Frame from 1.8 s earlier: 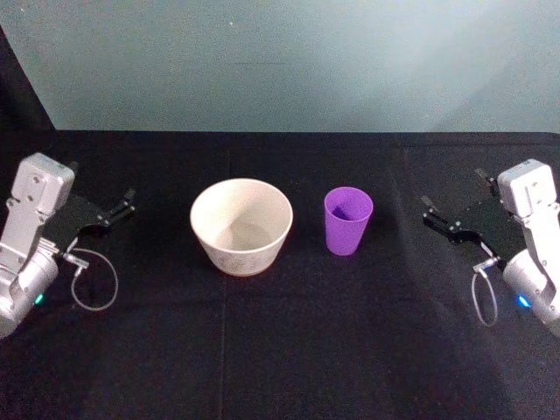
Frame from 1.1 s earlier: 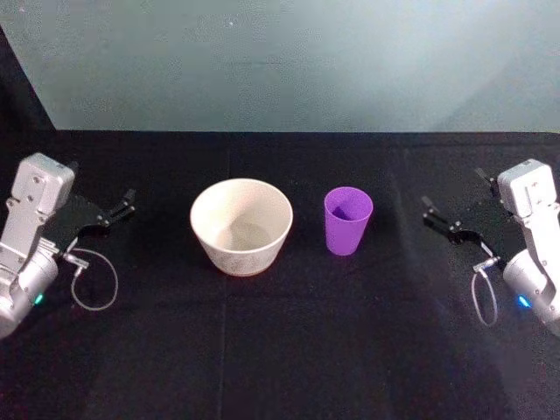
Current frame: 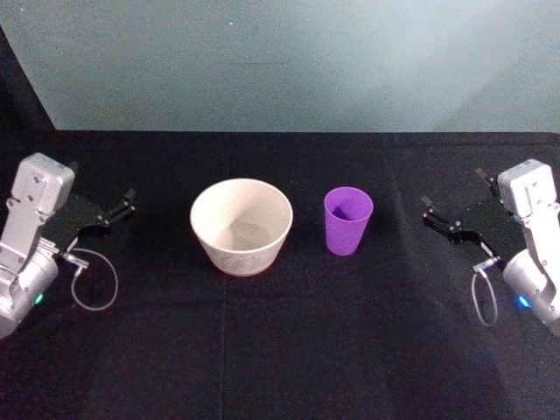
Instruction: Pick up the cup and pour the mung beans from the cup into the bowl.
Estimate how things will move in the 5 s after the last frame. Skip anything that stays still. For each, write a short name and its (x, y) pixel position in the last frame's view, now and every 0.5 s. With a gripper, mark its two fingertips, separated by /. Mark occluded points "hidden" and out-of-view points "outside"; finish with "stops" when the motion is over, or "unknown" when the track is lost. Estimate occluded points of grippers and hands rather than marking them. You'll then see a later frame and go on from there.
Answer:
purple plastic cup: (347, 220) (347, 220) (347, 220) (347, 220) (347, 220) (347, 220) (347, 220) (347, 219) (346, 218) (347, 206) (351, 176)
robot's right gripper: (426, 204)/(476, 176) (426, 204)/(476, 176) (426, 204)/(476, 176) (426, 204)/(476, 176) (426, 216)/(475, 187) (350, 254)/(393, 223) (329, 238)/(372, 212) (321, 229)/(364, 206) (321, 227)/(358, 208) (325, 216)/(356, 199) (330, 172)/(364, 154)

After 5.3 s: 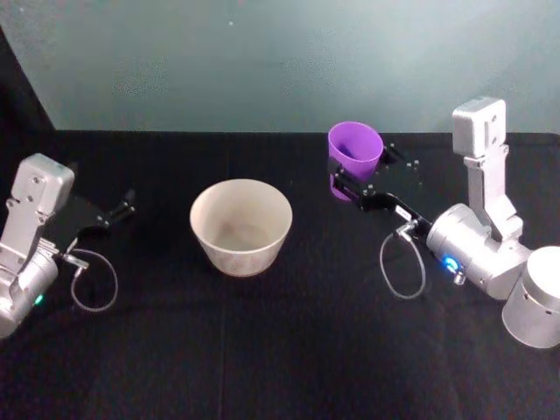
purple plastic cup: (353, 160) (353, 161) (353, 162) (353, 162) (353, 162) (353, 162) (353, 162) (353, 162) (348, 161) (324, 157) (302, 159)
green mung beans: hidden hidden hidden hidden hidden hidden hidden hidden hidden (331, 166) (319, 164)
robot's right gripper: (331, 166)/(364, 147) (331, 167)/(364, 149) (331, 168)/(364, 149) (331, 168)/(364, 149) (331, 168)/(364, 149) (331, 168)/(364, 149) (331, 168)/(364, 149) (331, 168)/(364, 149) (326, 169)/(360, 149) (305, 172)/(335, 143) (285, 174)/(308, 137)

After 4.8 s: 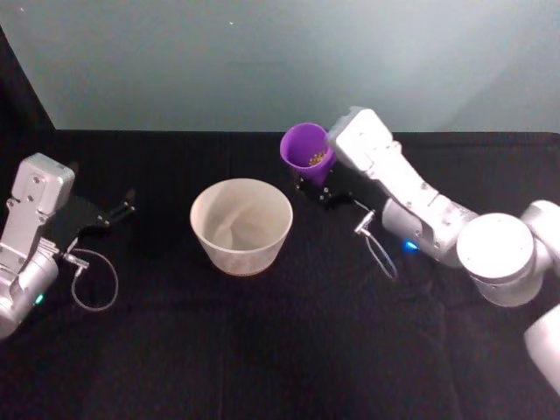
purple plastic cup: (311, 157) (290, 161) (279, 169) (275, 177) (273, 180) (272, 180) (271, 179) (268, 179) stops
green mung beans: (319, 164) hidden hidden hidden hidden hidden (265, 191) (261, 193) (258, 196) (255, 199) (248, 213)
robot's right gripper: (294, 173)/(320, 138) (275, 178)/(293, 138) (271, 185)/(282, 145) (267, 194)/(272, 153) (266, 199)/(266, 160) (266, 197)/(263, 159) (266, 198)/(260, 161) (263, 196)/(255, 159) stops

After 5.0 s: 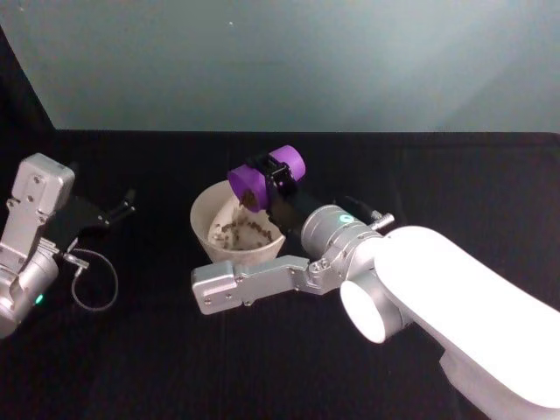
purple plastic cup: (265, 178) (265, 178) (266, 178) (265, 179) (265, 179) (265, 179) (266, 178) (264, 175) (263, 169) (261, 168) (266, 162)
green mung beans: (248, 213) (247, 218) (246, 222) (244, 227) (243, 231) stops
robot's right gripper: (263, 198)/(252, 162) (263, 199)/(251, 163) (264, 197)/(251, 162) (265, 198)/(252, 164) (264, 199)/(249, 166) (265, 198)/(250, 166) (267, 197)/(250, 166) (266, 194)/(247, 164) (266, 187)/(242, 161) stops

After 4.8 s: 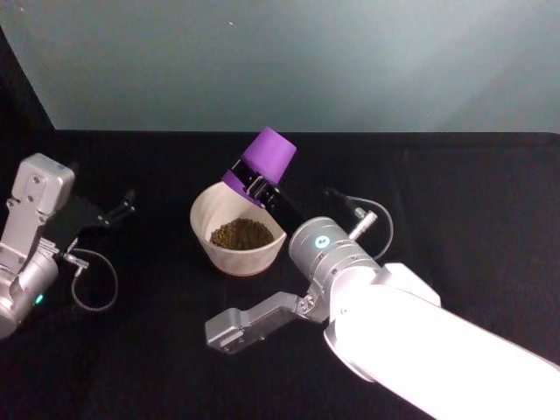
purple plastic cup: (260, 168) (275, 152) (291, 140) (313, 144) (335, 149) (347, 158) (344, 173) (341, 188) (339, 198) stops
robot's right gripper: (267, 183)/(238, 162) (269, 175)/(248, 146) (286, 153)/(286, 112) (307, 143)/(325, 101) (319, 151)/(349, 118) (329, 174)/(361, 152) (322, 192)/(353, 177) (320, 196)/(351, 182) (313, 198)/(354, 179) (329, 150)/(373, 128) (388, 134)/(435, 116)

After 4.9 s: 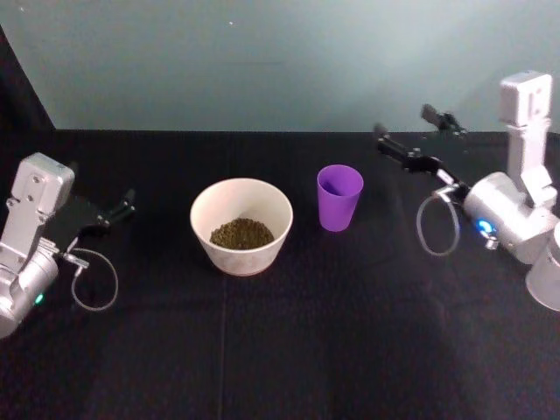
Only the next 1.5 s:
robot's right gripper: (375, 132)/(422, 113) (400, 168)/(446, 153) (394, 190)/(438, 174) (394, 189)/(438, 173)

